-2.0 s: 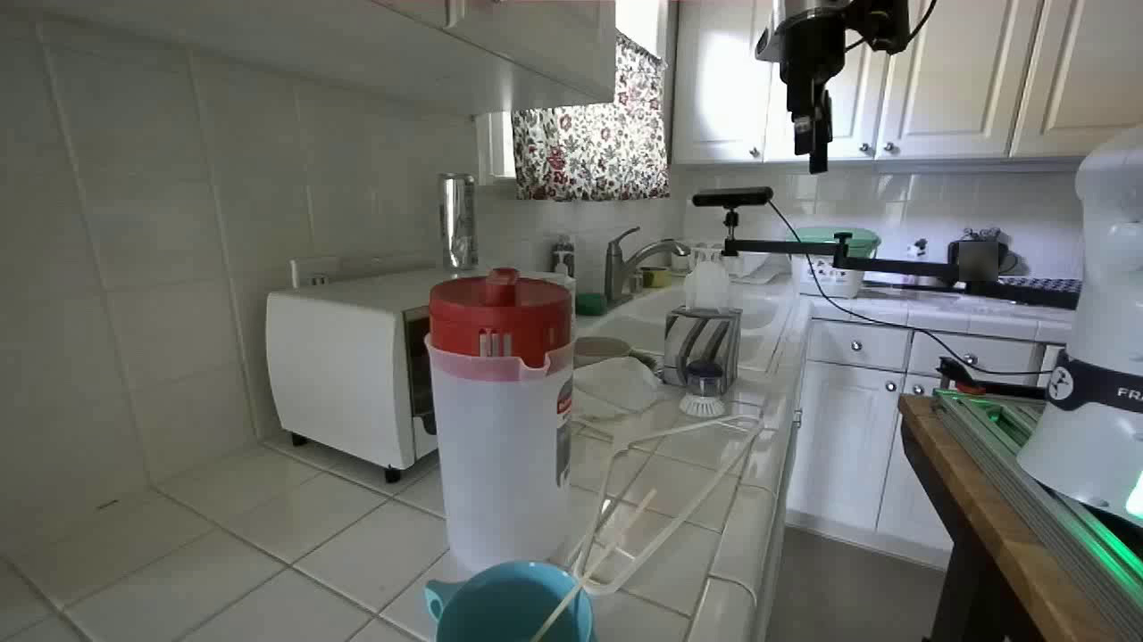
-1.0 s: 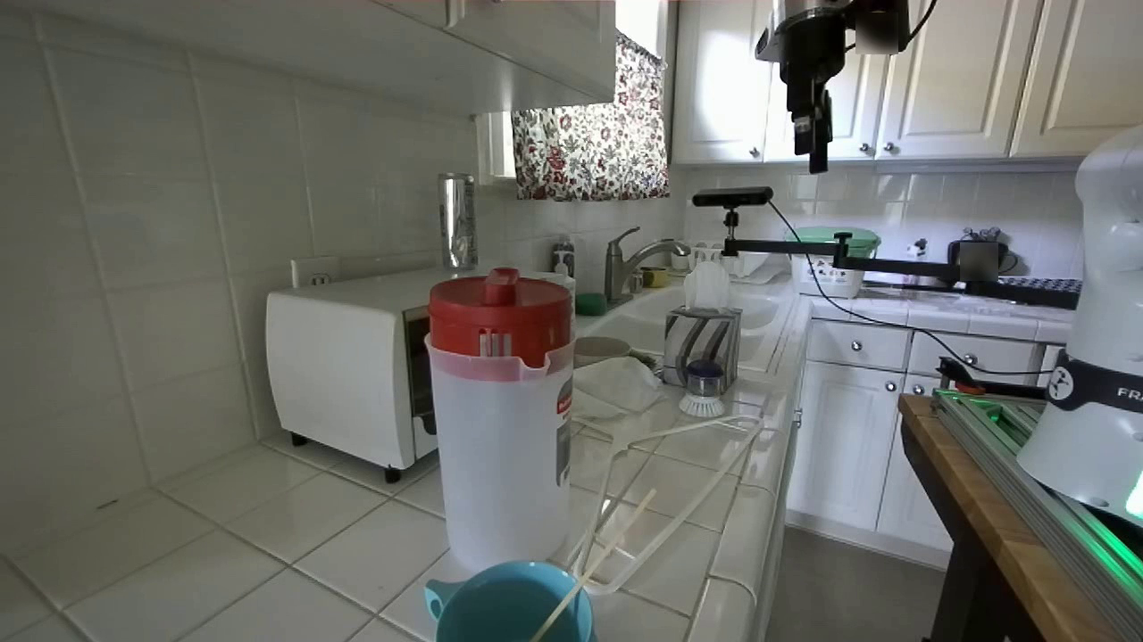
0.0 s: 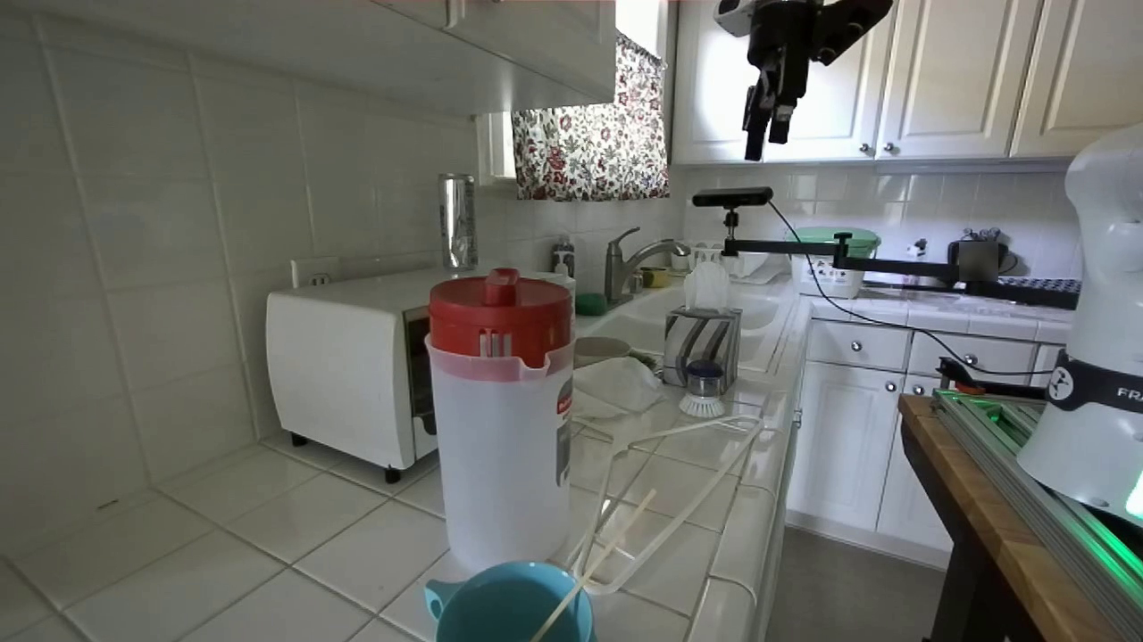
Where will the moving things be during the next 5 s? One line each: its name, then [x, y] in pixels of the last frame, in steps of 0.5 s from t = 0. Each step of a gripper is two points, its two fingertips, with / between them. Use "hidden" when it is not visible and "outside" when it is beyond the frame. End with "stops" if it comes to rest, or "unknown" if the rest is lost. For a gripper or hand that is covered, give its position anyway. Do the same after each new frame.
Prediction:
gripper: [753, 160]/[776, 146] [743, 164]/[789, 153] [735, 183]/[791, 178] [729, 187]/[787, 184] [702, 207]/[761, 217] [703, 217]/[760, 225] [708, 232]/[767, 240] [705, 284]/[762, 297] [697, 300]/[752, 315] [705, 354]/[763, 371] [699, 378]/[754, 400]

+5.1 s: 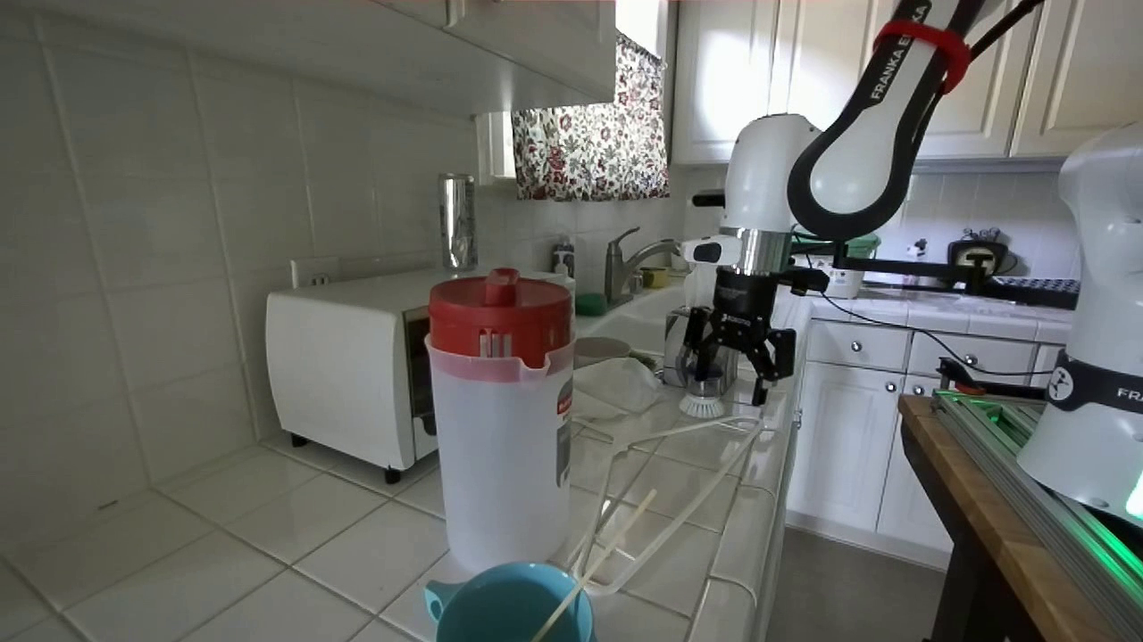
gripper: [702, 380]/[755, 402] [701, 382]/[755, 404] [695, 381]/[747, 404] [694, 388]/[747, 412] [673, 400]/[722, 427] [673, 405]/[718, 432] [672, 408]/[713, 435] [677, 418]/[709, 440] [690, 432]/[699, 438] [693, 433]/[697, 436] [663, 400]/[667, 403]

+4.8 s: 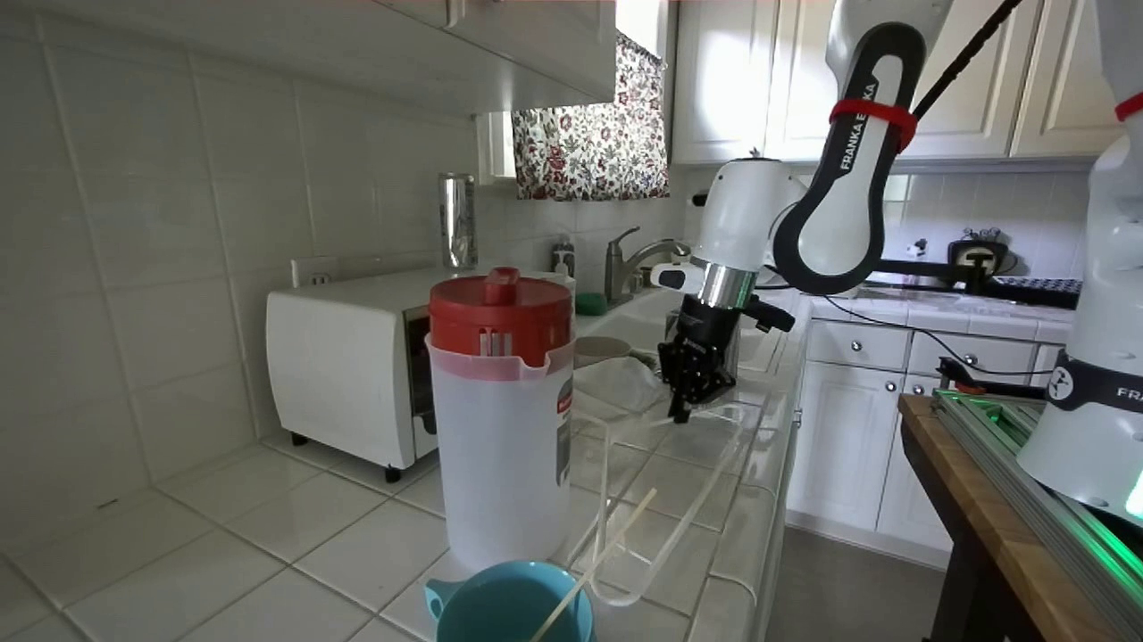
white plastic clothes hanger: [657, 485] [653, 447] [647, 396] [642, 343] [635, 309] [618, 259] [599, 219] [583, 184] [570, 159] [566, 148] [569, 148]
gripper: [676, 419]/[680, 422] [661, 380]/[665, 383] [666, 330]/[670, 333] [661, 277]/[665, 281] [655, 250]/[659, 254] [641, 196]/[645, 201] [627, 162]/[631, 168] [619, 143]/[622, 148] [617, 113]/[619, 119] stops

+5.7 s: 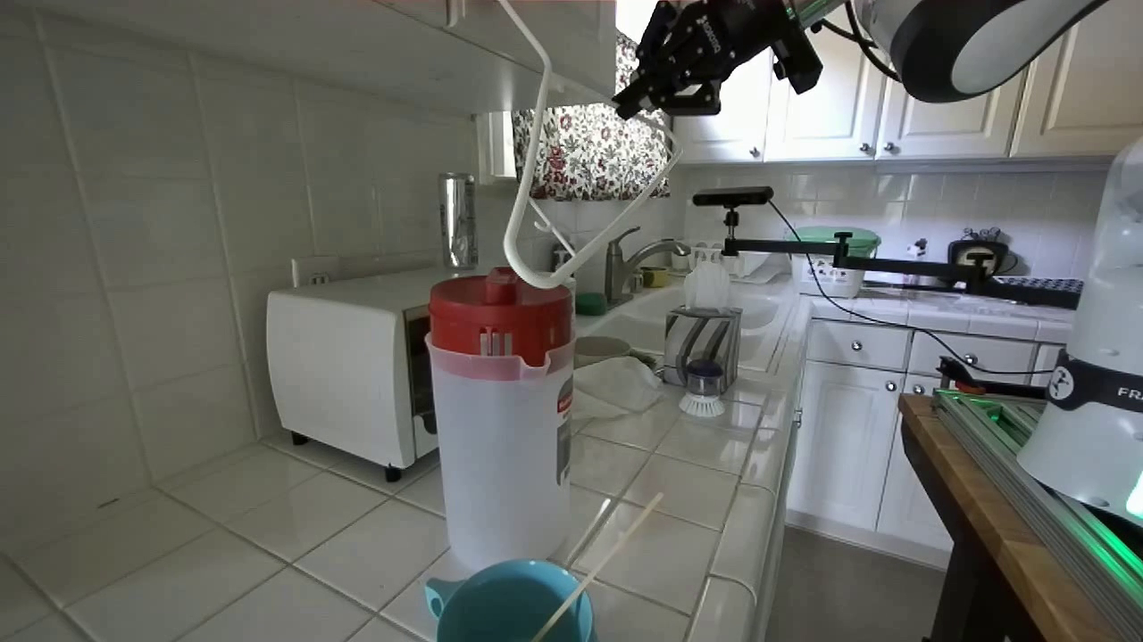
white plastic clothes hanger: [573, 148] [591, 131] [597, 115] [593, 109] [579, 115] [566, 122] [557, 128] [547, 134] [532, 141] [513, 135] [472, 144]
gripper: [617, 105]/[620, 111] [633, 94]/[636, 101] [643, 88]/[645, 94] [645, 88]/[648, 94] [635, 94]/[637, 100] [624, 92]/[626, 99] [610, 93]/[613, 99] [602, 113]/[604, 119] [598, 119]/[600, 125] [592, 116]/[605, 147] [592, 98]/[619, 158]

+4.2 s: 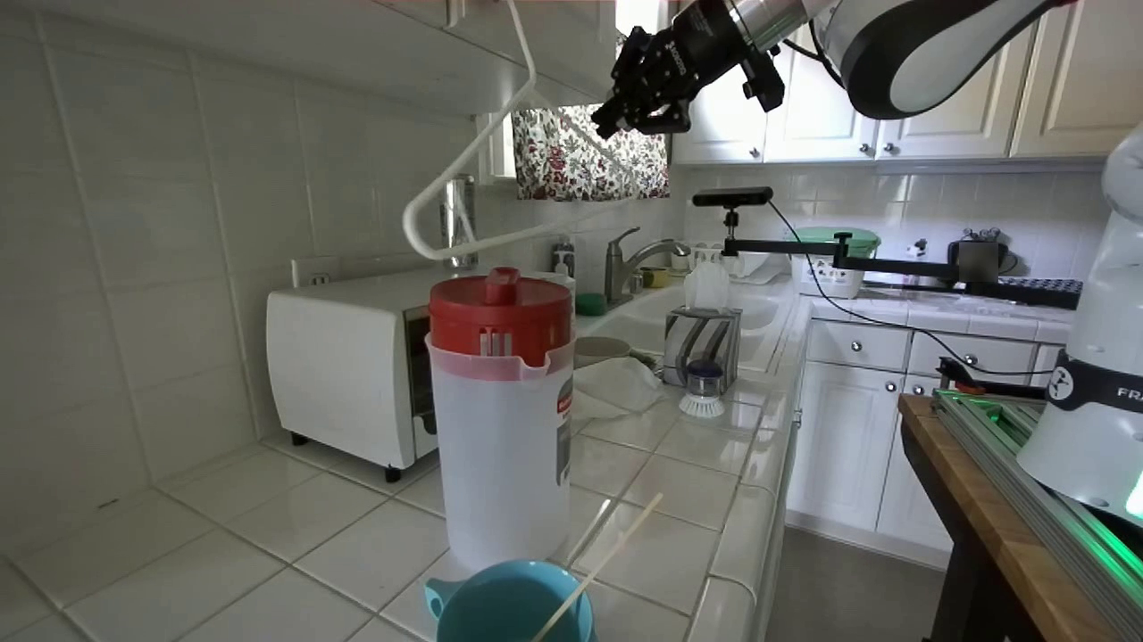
white plastic clothes hanger: [523, 144] [507, 129] [446, 155] [448, 155] [461, 152] [474, 153] [480, 158] [440, 155] [445, 154] [453, 154] [466, 155]
gripper: [596, 120]/[600, 130] [591, 108]/[610, 153] [591, 107]/[619, 166] [581, 195]/[623, 246] [589, 222]/[635, 261] [602, 222]/[646, 258] [644, 251]/[670, 283] [676, 277]/[691, 304] [699, 302]/[696, 325] [735, 334]/[720, 356] [745, 327]/[722, 344]

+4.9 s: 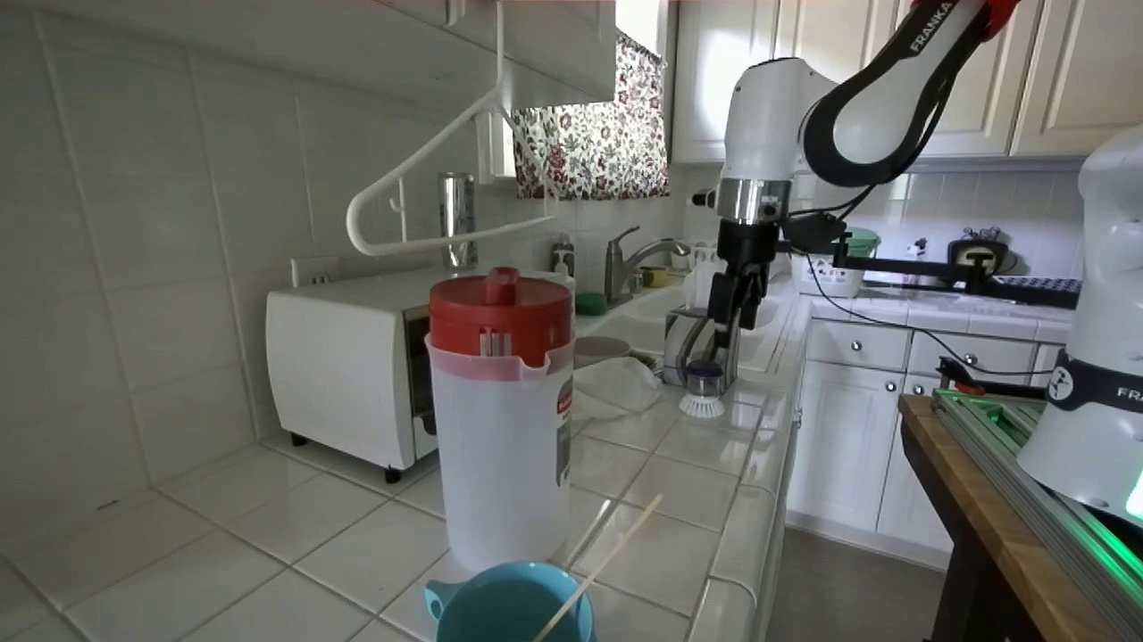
round dish brush with dark top: [704, 389] [704, 389] [704, 389] [704, 389] [704, 389] [704, 389] [704, 389] [699, 390] [656, 398] [615, 412] [609, 437]
gripper: [744, 328]/[722, 346] [738, 320]/[716, 337] [733, 336]/[711, 354] [725, 344]/[703, 361] [720, 351]/[697, 367] [716, 358]/[695, 371] [708, 362]/[694, 371] [704, 364]/[690, 373] [662, 370]/[650, 381] [617, 378]/[609, 392] [615, 414]/[612, 434]

